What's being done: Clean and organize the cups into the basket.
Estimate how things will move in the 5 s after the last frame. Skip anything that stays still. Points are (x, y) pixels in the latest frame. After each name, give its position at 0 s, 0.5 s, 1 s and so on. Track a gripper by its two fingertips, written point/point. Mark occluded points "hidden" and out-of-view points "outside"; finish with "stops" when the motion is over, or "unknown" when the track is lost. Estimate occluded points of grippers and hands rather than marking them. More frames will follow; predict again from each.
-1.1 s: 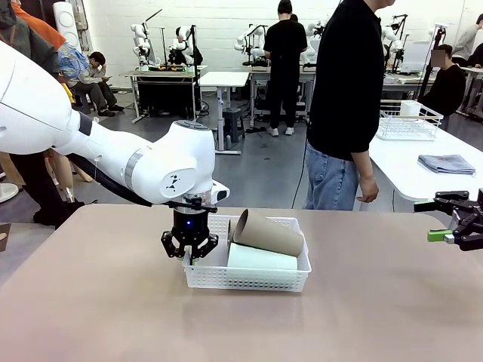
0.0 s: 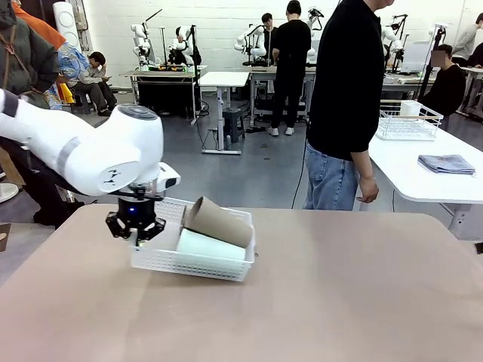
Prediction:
white plastic basket: (193, 241) (176, 239) (158, 237) (142, 235) (126, 233) (111, 232) (106, 232) (108, 233) stops
beige cup: (218, 222) (202, 221) (186, 220) (171, 218) (156, 216) (141, 214) (134, 213) stops
pale mint cup: (210, 252) (193, 250) (176, 248) (160, 247) (146, 245) (132, 243) (126, 242) stops
robot's left gripper: (141, 248)/(139, 248) (122, 250)/(119, 250) (115, 247)/(113, 247) (81, 237)/(79, 237) (74, 240)/(72, 240) (54, 240)/(52, 240) (50, 242)/(48, 242) (69, 244)/(46, 242) (72, 240)/(41, 237) (65, 229)/(29, 229) (51, 220)/(8, 222)
robot's right gripper: (471, 247)/outside outside outside outside outside outside stops

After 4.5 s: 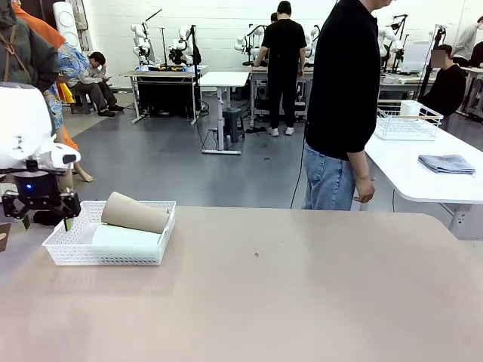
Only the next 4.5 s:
robot's left gripper: (65, 229)/(29, 229) (51, 220)/(8, 222) (45, 222)/outside (46, 222)/outside (24, 185)/outside outside outside outside outside outside

